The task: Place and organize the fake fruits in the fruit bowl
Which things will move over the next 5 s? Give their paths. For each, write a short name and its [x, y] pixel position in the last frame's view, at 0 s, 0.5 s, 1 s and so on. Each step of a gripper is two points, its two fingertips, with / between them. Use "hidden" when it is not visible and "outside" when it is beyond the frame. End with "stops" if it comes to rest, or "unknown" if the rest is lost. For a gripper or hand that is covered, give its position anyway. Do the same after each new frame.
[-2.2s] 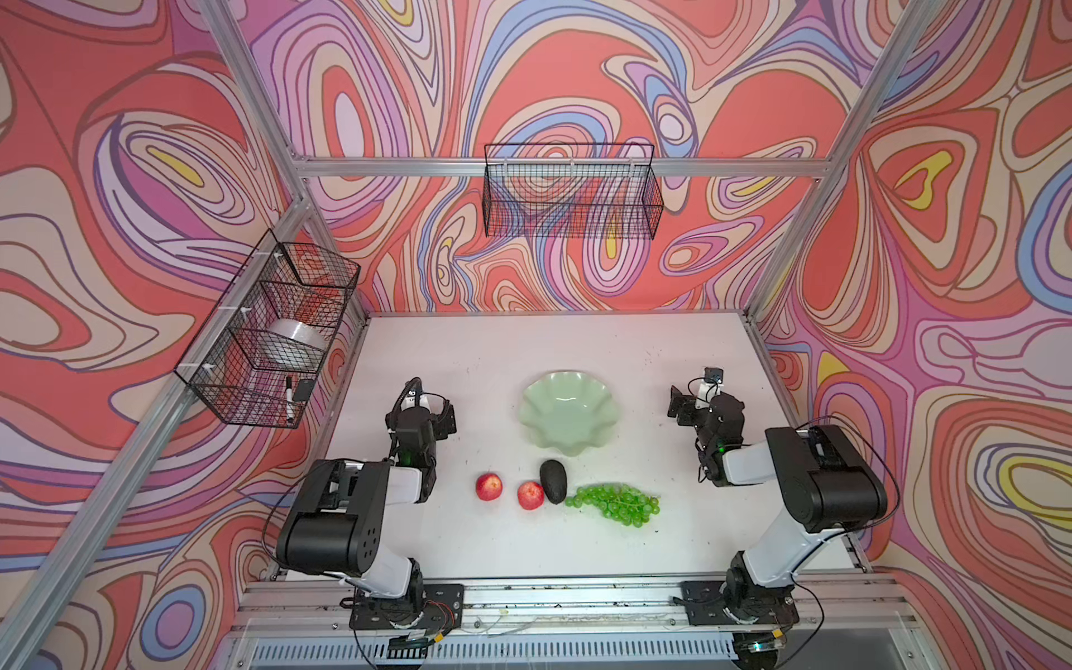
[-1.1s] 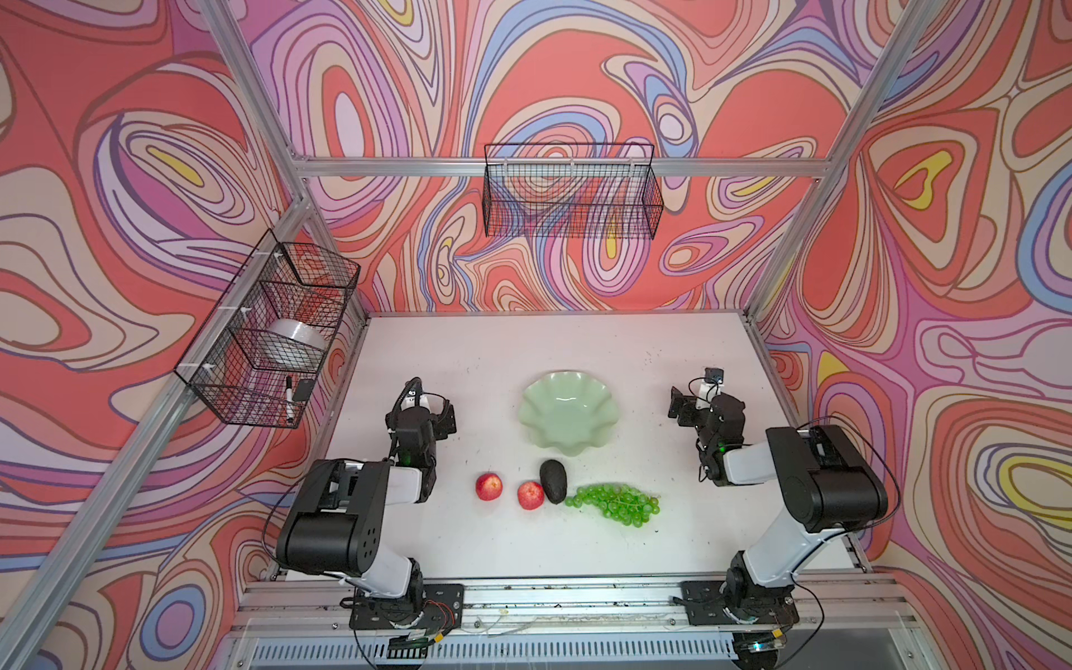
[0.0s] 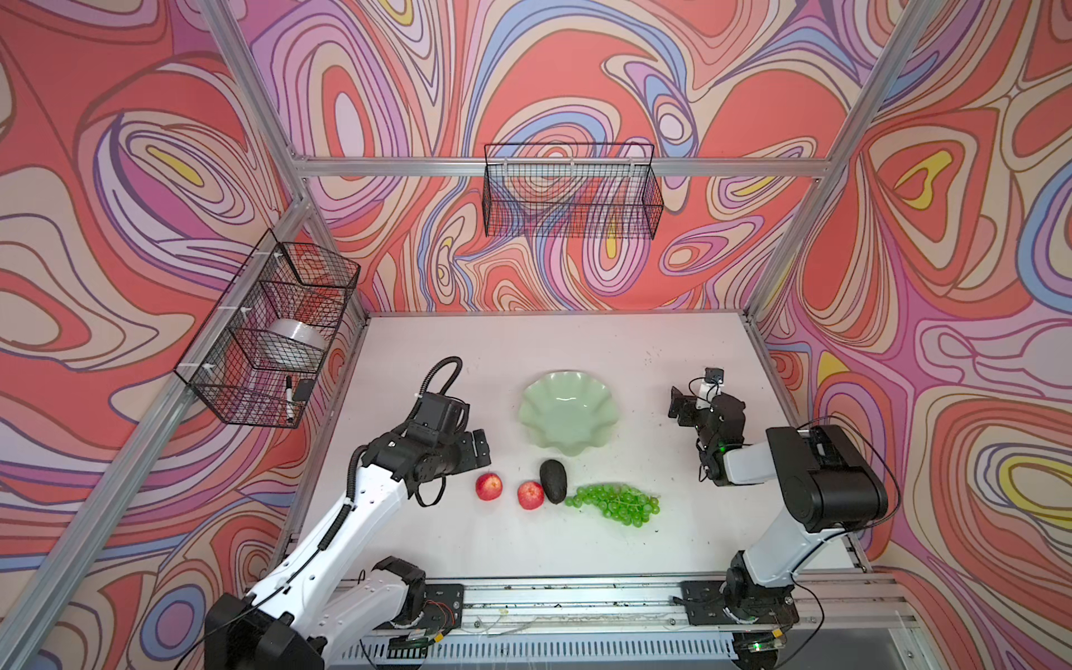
red apple: [489, 486] [489, 486] [488, 485] hidden hidden [561, 409] hidden [554, 404] [554, 404] [554, 404] hidden
left gripper: [476, 467]/[486, 451] [477, 495]/[502, 481] [473, 494]/[505, 484] [484, 454]/[512, 445] [528, 418]/[556, 412] [549, 413]/[577, 410] [545, 414]/[578, 410] [523, 462]/[551, 458] [514, 494]/[544, 492] [516, 498]/[547, 500] [534, 467]/[562, 470]

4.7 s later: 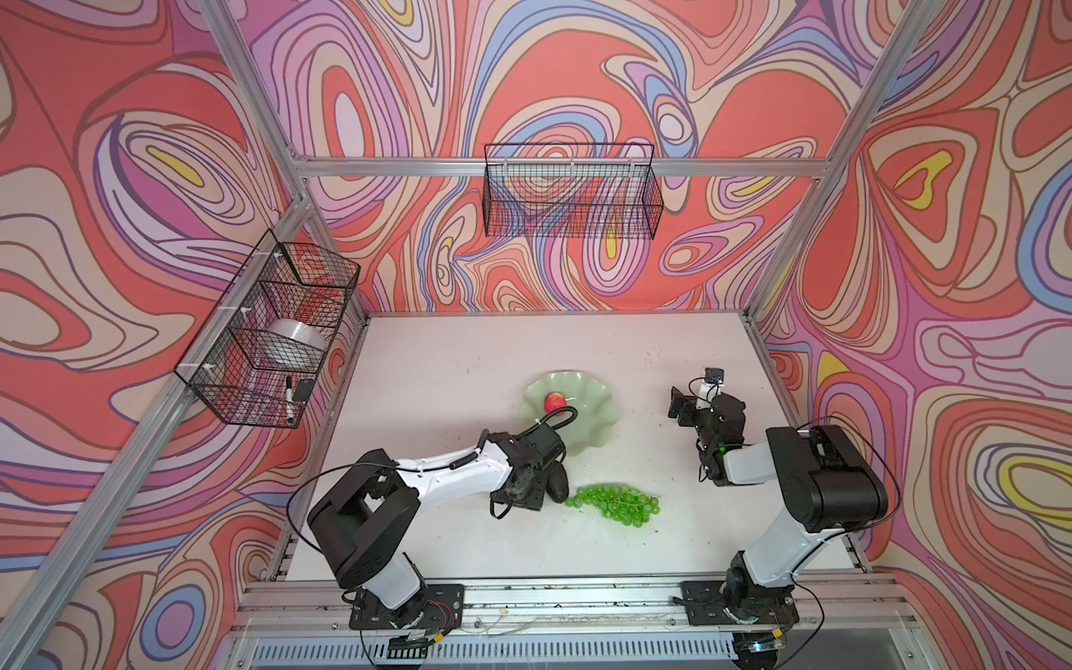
left gripper: [514, 499]/[543, 502] [552, 439]/[579, 442] [568, 414]/[596, 419] [569, 413]/[601, 419] [550, 419]/[582, 423] [535, 485]/[567, 488] [529, 490]/[560, 495] [513, 489]/[540, 493] [534, 441]/[560, 443] [544, 430]/[572, 432] [542, 436]/[576, 437]

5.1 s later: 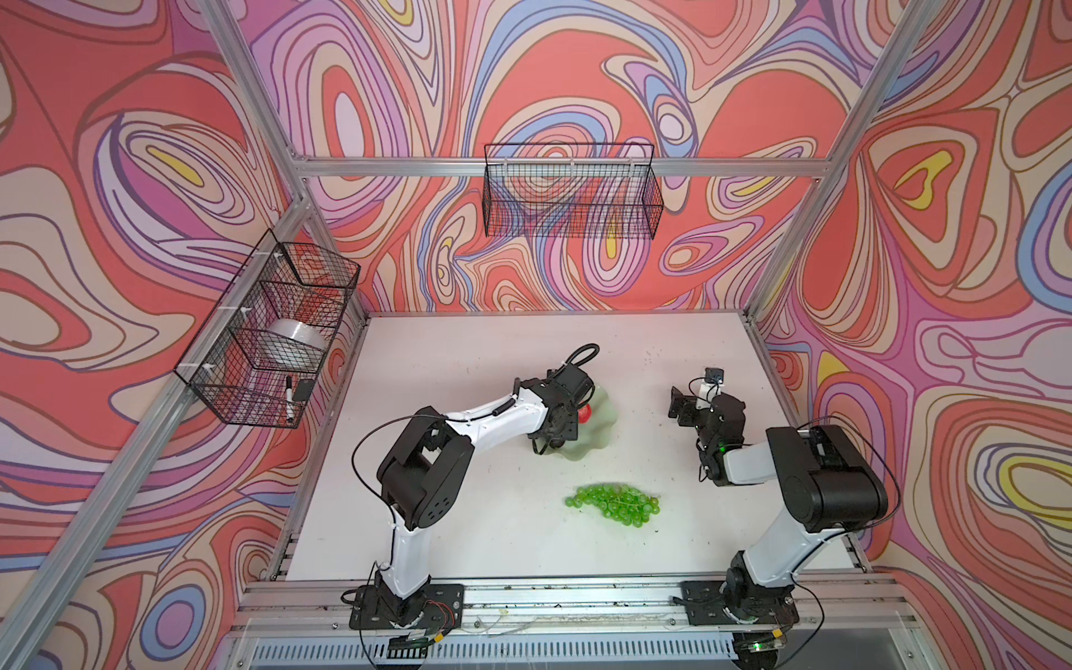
left gripper: [541, 437]/[576, 437] [574, 493]/[605, 481] [600, 521]/[625, 499] [626, 528]/[644, 501] [639, 530]/[652, 503] [637, 531]/[650, 504] [633, 519]/[647, 502] [626, 509]/[641, 489] [628, 526]/[643, 501] [637, 528]/[647, 504] [637, 521]/[645, 506]

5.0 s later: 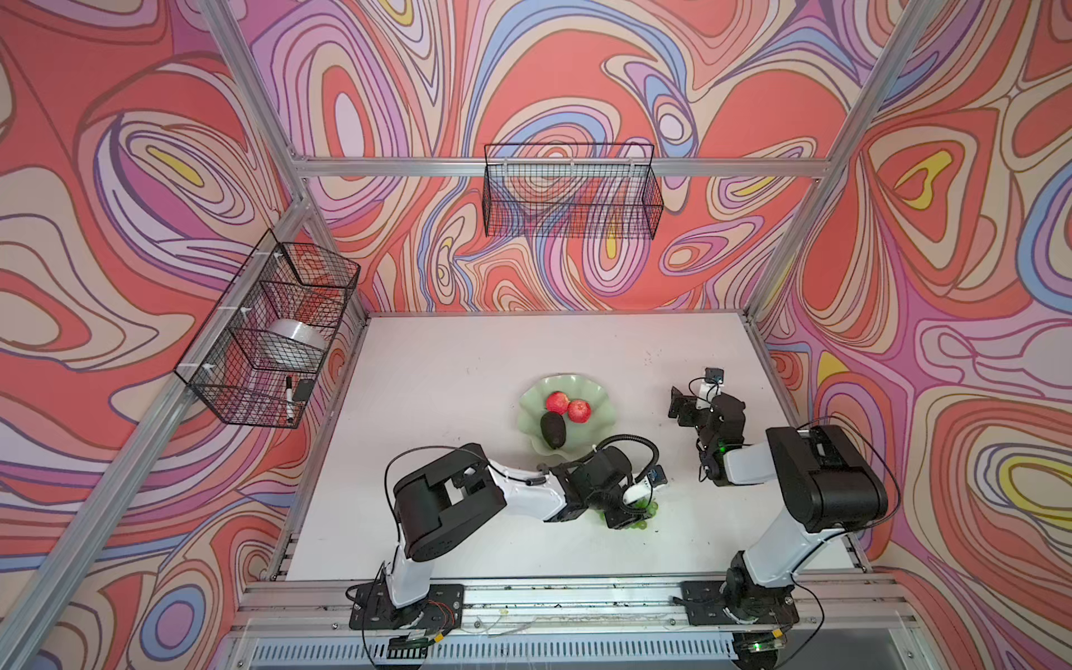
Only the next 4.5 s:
bunch of green grapes: [625, 508] [621, 505] [622, 484] [594, 431] [576, 423] [573, 430] stops
left gripper: [637, 521]/[645, 506] [634, 513]/[643, 497] [633, 496]/[642, 481] [594, 451]/[603, 436] [575, 430]/[586, 417] [576, 433]/[591, 418] [568, 431]/[587, 409] [484, 433]/[517, 406] [397, 438]/[459, 433] [397, 434]/[456, 427]

